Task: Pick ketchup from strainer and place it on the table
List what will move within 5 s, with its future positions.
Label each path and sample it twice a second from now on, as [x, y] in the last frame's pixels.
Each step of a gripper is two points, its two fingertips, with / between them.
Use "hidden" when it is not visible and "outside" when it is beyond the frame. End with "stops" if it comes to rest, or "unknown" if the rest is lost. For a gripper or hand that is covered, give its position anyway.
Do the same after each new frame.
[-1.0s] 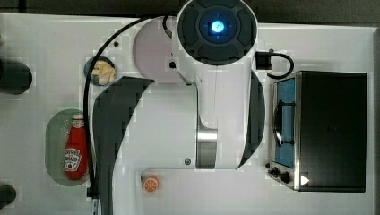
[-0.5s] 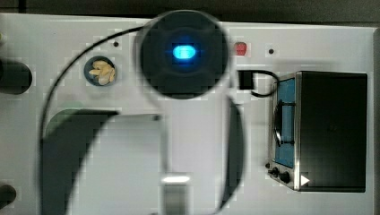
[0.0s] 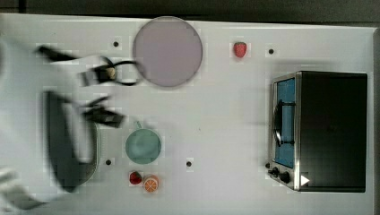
red ketchup bottle: hidden [76, 148] [76, 148] [76, 148] [76, 148] [76, 147] [84, 133] [97, 110] [110, 87] hidden hidden
gripper: [114, 118]/[76, 104] [48, 152]/[12, 151] [59, 153]/[27, 155] [79, 155]/[51, 153] [82, 155]/[56, 153] [87, 152]/[68, 149] [81, 152]/[62, 150] [58, 143]/[35, 138] [75, 107]/[51, 101] [180, 82]/[160, 73] [253, 110]/[237, 99]

